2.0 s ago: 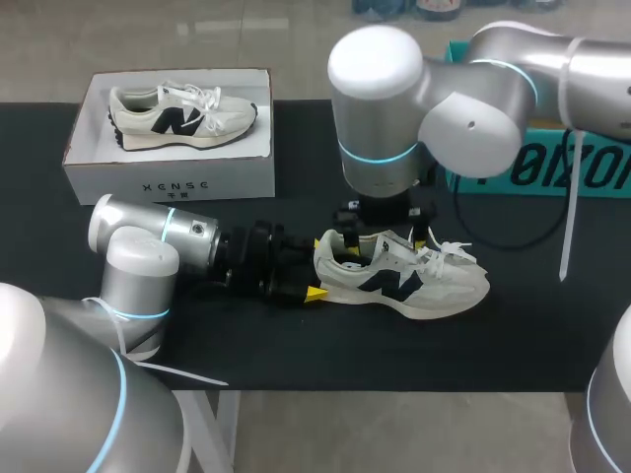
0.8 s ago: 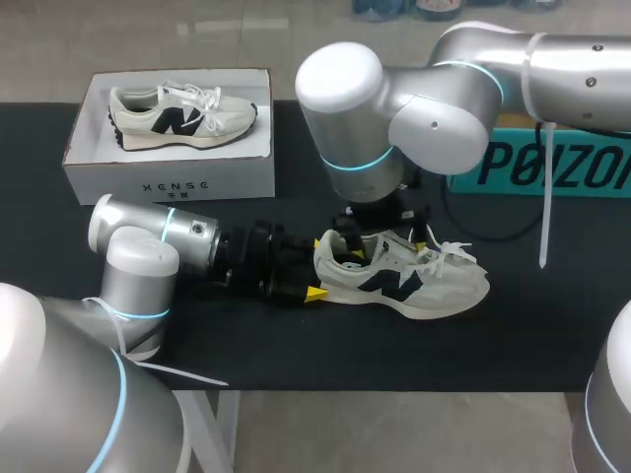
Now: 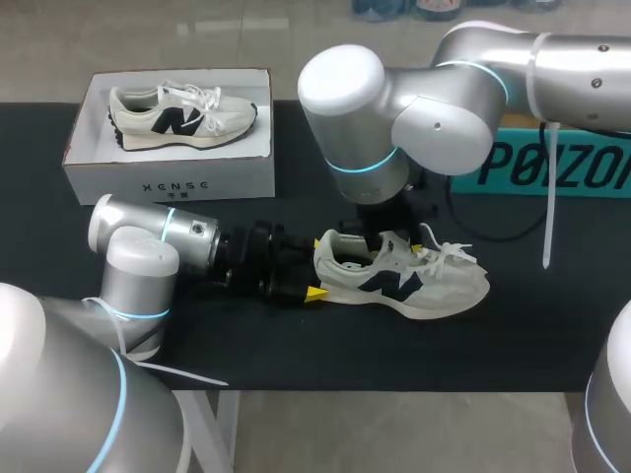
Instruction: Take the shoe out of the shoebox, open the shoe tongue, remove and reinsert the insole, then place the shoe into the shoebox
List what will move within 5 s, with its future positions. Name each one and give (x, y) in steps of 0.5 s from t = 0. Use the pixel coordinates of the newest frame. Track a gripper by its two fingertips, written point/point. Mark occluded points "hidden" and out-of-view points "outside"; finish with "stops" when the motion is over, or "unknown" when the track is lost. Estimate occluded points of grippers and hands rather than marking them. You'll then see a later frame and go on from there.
robot's right gripper: (385, 255)/(412, 251) (406, 251)/(414, 251) (420, 251)/(436, 251) (397, 254)/(426, 254) (400, 256)/(405, 256) (421, 254)/(423, 255) (433, 259)/(436, 259) (377, 244)/(419, 242) (361, 279)/(406, 255) (372, 294)/(395, 256) (379, 305)/(376, 258)

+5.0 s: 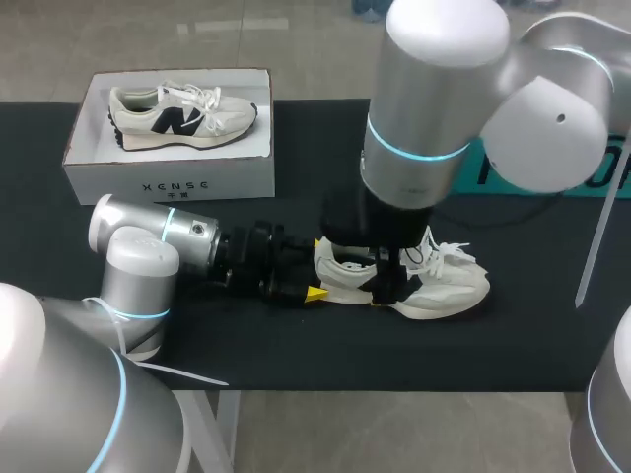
robot's right gripper: (379, 305)/(376, 258) (386, 268)/(383, 260) (378, 238)/(378, 238) (385, 248)/(385, 248) (386, 251)/(386, 251) (389, 249)/(389, 249) (390, 261)/(389, 246) (389, 279)/(388, 264) (386, 280)/(386, 279) (390, 279)/(390, 279) (392, 264)/(392, 264)

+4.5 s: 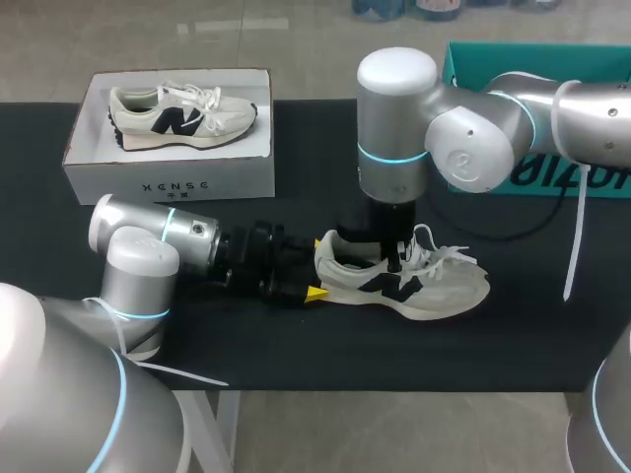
robot's right gripper: (390, 279)/(390, 279) (392, 264)/(392, 264) (389, 250)/(389, 250) (388, 261)/(387, 252) (387, 268)/(386, 252) (382, 289)/(381, 274) (381, 289)/(381, 288) (380, 289)/(380, 289) (383, 280)/(383, 280) (386, 269)/(386, 269) (386, 270)/(386, 267)

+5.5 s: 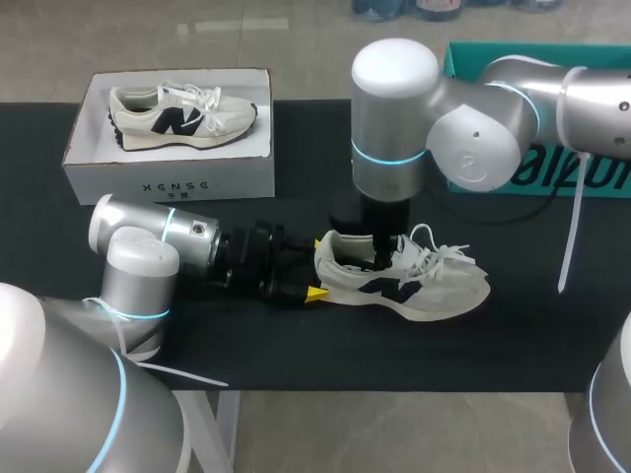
robot's right gripper: (383, 273)/(383, 259) (383, 284)/(384, 270) (379, 291)/(379, 280) (376, 291)/(376, 290) (374, 289)/(374, 288) (372, 275)/(372, 275) (382, 264)/(382, 263) (382, 269)/(382, 262) (377, 279)/(379, 241) (370, 275)/(372, 236) (371, 263)/(371, 254)

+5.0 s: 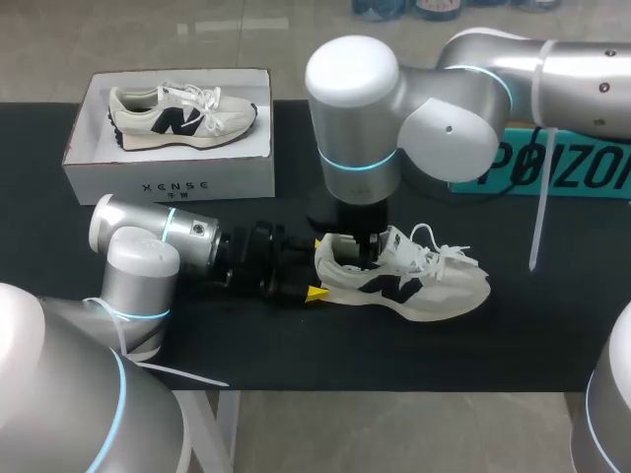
robot's right gripper: (371, 263)/(371, 254) (373, 264)/(373, 252) (374, 263)/(375, 247) (375, 265)/(377, 247) (376, 265)/(378, 246) (383, 268)/(384, 249) (381, 279)/(382, 260) (382, 276)/(382, 272) (382, 278)/(382, 274) (381, 279)/(381, 275) (374, 278)/(374, 277)

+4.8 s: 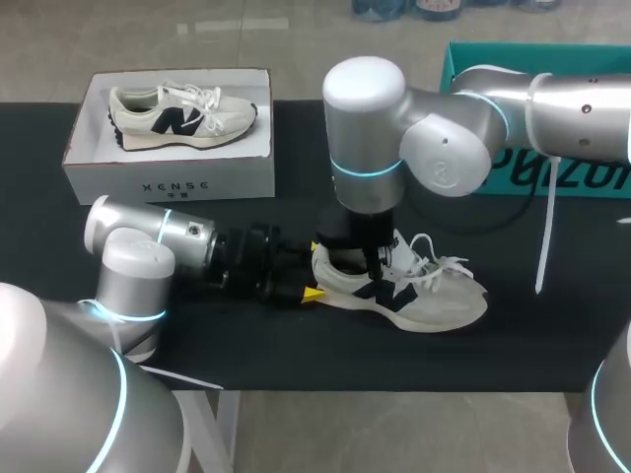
robot's right gripper: (376, 279)/(376, 279) (372, 271)/(372, 271) (374, 256)/(374, 256) (382, 249)/(382, 249) (414, 247)/(414, 247) (416, 245)/(416, 245) (387, 238)/(387, 238) (379, 249)/(379, 249) stops

